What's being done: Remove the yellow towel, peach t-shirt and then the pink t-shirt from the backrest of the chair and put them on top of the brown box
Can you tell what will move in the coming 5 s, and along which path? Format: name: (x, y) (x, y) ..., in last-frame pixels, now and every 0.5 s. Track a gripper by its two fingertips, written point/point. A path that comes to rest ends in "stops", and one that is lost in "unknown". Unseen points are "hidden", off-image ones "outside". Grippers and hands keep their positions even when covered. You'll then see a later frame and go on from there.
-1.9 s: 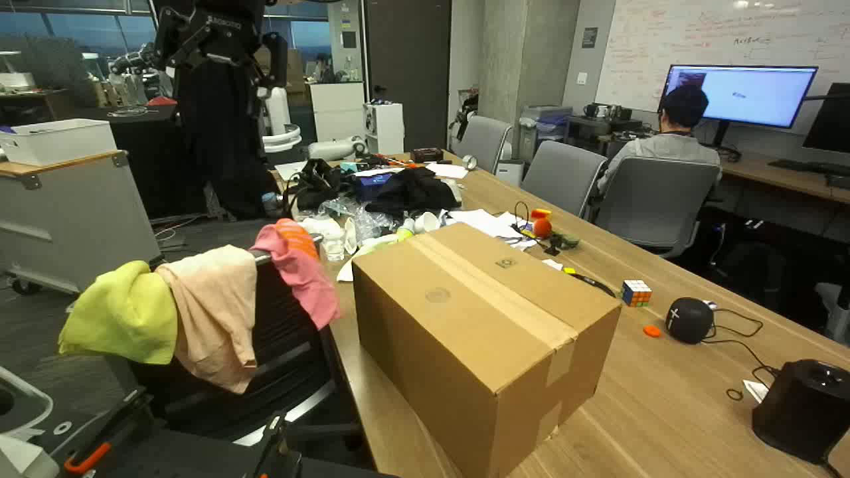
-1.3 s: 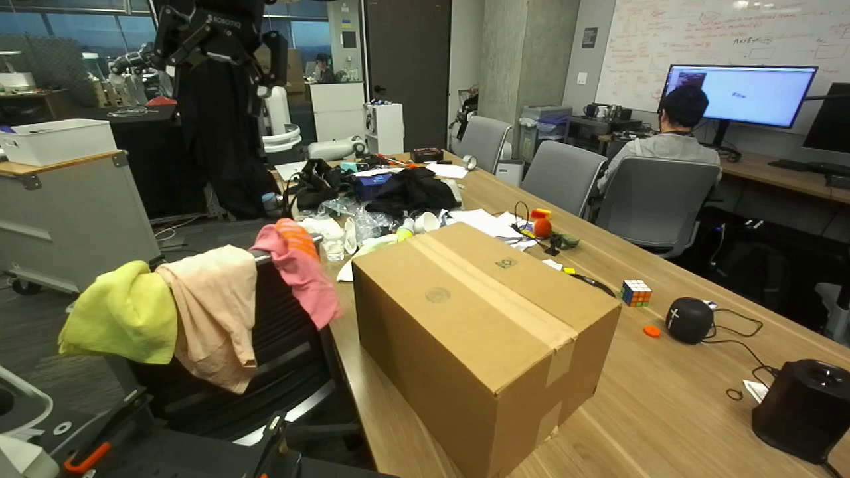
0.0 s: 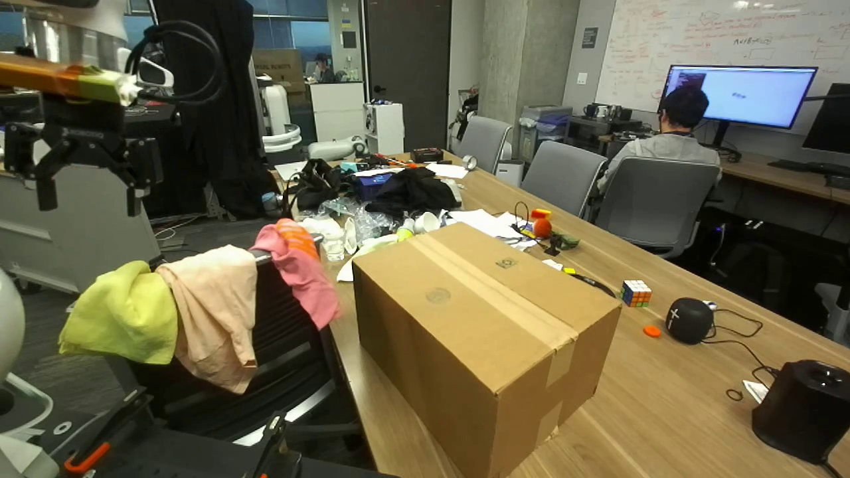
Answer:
yellow towel: (124, 315) (124, 315) (124, 315) (124, 315) (124, 315) (124, 315) (124, 315) (124, 315) (114, 292) (115, 238) (168, 188)
gripper: (136, 213)/(57, 209) (94, 241)/(13, 243) (74, 240)/outside (73, 269)/outside (77, 280)/(6, 290) (111, 273)/(48, 286) (147, 270)/(92, 287) (146, 278)/(122, 285) (128, 262)/(122, 263) (108, 185)/(102, 185) (135, 132)/(130, 133)

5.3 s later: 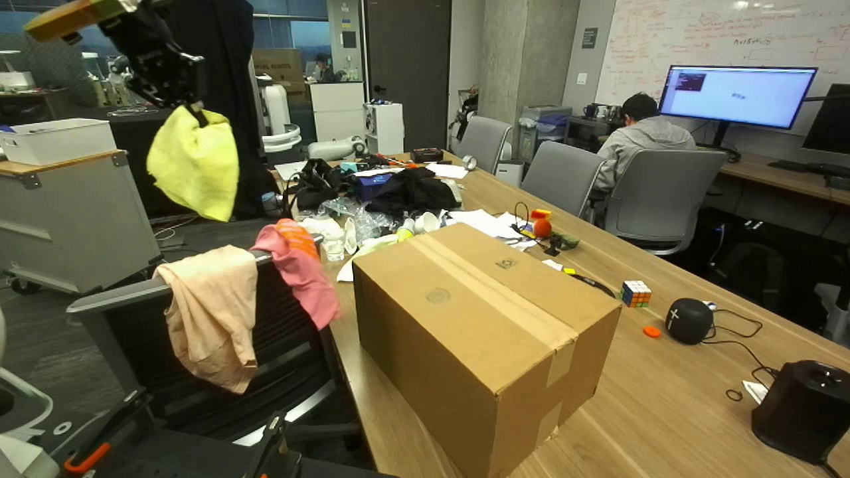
yellow towel: (197, 162) (294, 146) (348, 143) (347, 157) (392, 154) (441, 153) (450, 206) (458, 259) (460, 270) stops
gripper: (200, 125)/(195, 126) (313, 109)/(309, 111) (363, 111)/(360, 112) (356, 132)/(352, 132) (406, 128)/(402, 128) (456, 113)/(452, 113) (472, 117)/(454, 120) (379, 144)/(351, 152) (241, 179)/(204, 184) (136, 208)/(80, 211) (145, 238)/(90, 241)

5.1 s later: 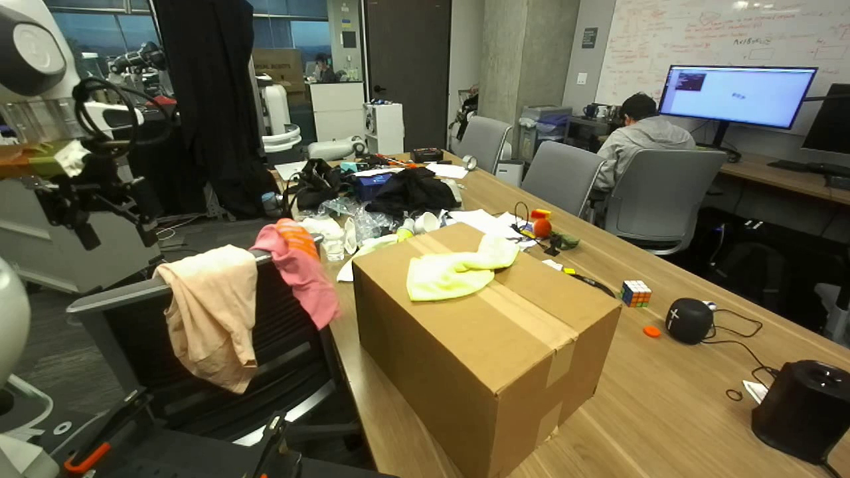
peach t-shirt: (214, 313) (214, 313) (214, 313) (214, 313) (214, 313) (214, 314) (214, 316) (216, 314) (223, 306) (197, 269) (168, 223)
gripper: (150, 241)/(96, 245) (173, 260)/(124, 266) (163, 261)/(116, 266) (172, 272)/(127, 278) (173, 271)/(129, 275) (188, 250)/(146, 254) (226, 251)/(187, 256) (232, 258)/(206, 263) (223, 252)/(217, 253) (191, 217)/(186, 217) (165, 146)/(160, 147)

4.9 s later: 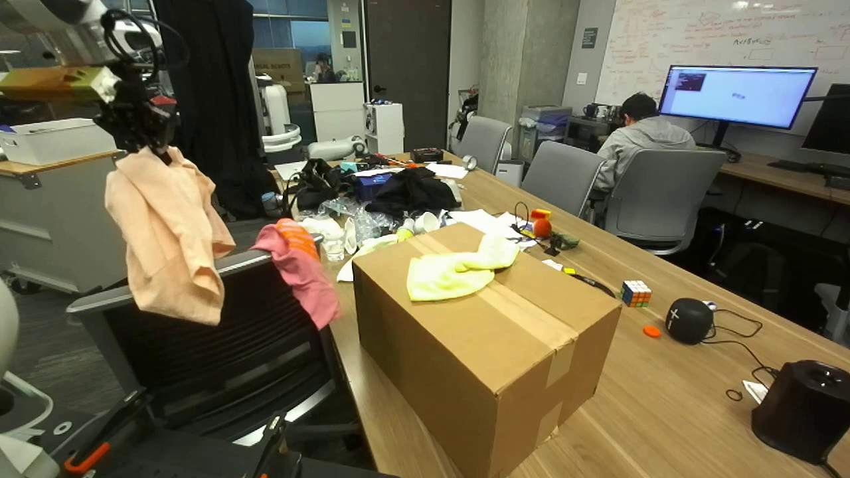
peach t-shirt: (169, 235) (168, 193) (216, 179) (307, 165) (398, 152) (484, 143) (531, 184) (526, 283) stops
gripper: (167, 163)/(161, 163) (169, 120)/(163, 121) (227, 104)/(222, 106) (313, 93)/(310, 95) (420, 74)/(416, 76) (495, 71)/(491, 74) (542, 74)/(535, 80) (490, 85)/(468, 103) (377, 129)/(349, 147) (276, 184)/(241, 199) (251, 207)/(216, 218)

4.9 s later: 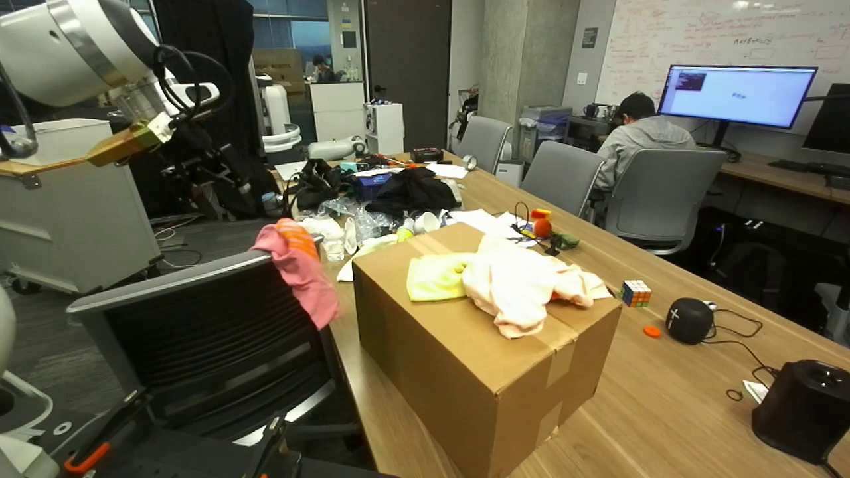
pink t-shirt: (300, 268) (300, 268) (300, 268) (300, 268) (299, 269) (298, 272) (301, 270) (303, 258) (284, 220) (282, 183) (309, 161)
gripper: (250, 204)/(215, 215) (260, 218)/(226, 226) (254, 235)/(221, 242) (254, 231)/(221, 237) (282, 222)/(252, 226) (304, 235)/(275, 239) (303, 237)/(284, 240) (296, 232)/(291, 233) (281, 194)/(276, 195) (275, 144)/(270, 144) (309, 129)/(304, 130)

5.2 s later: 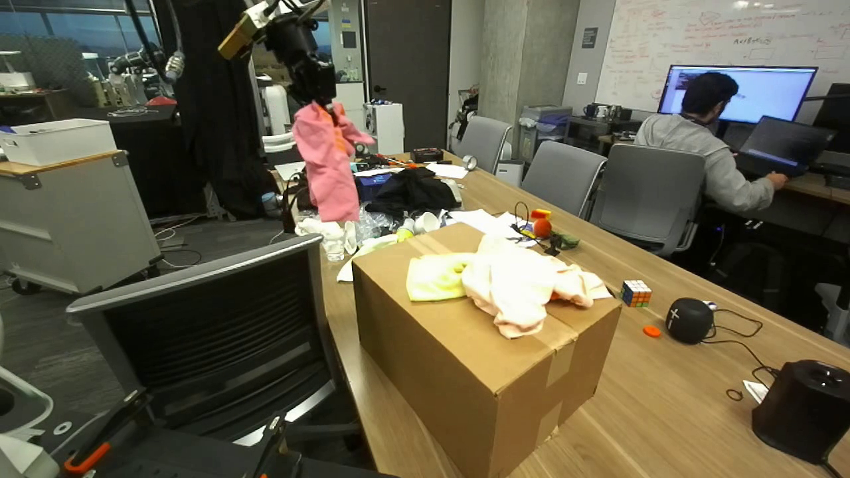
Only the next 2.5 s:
pink t-shirt: (329, 157) (384, 154) (416, 159) (446, 206) (453, 270) (453, 278)
gripper: (334, 125)/(330, 127) (392, 121)/(389, 123) (430, 125)/(428, 127) (459, 122)/(456, 125) (437, 117)/(430, 125) (374, 129)/(356, 137)

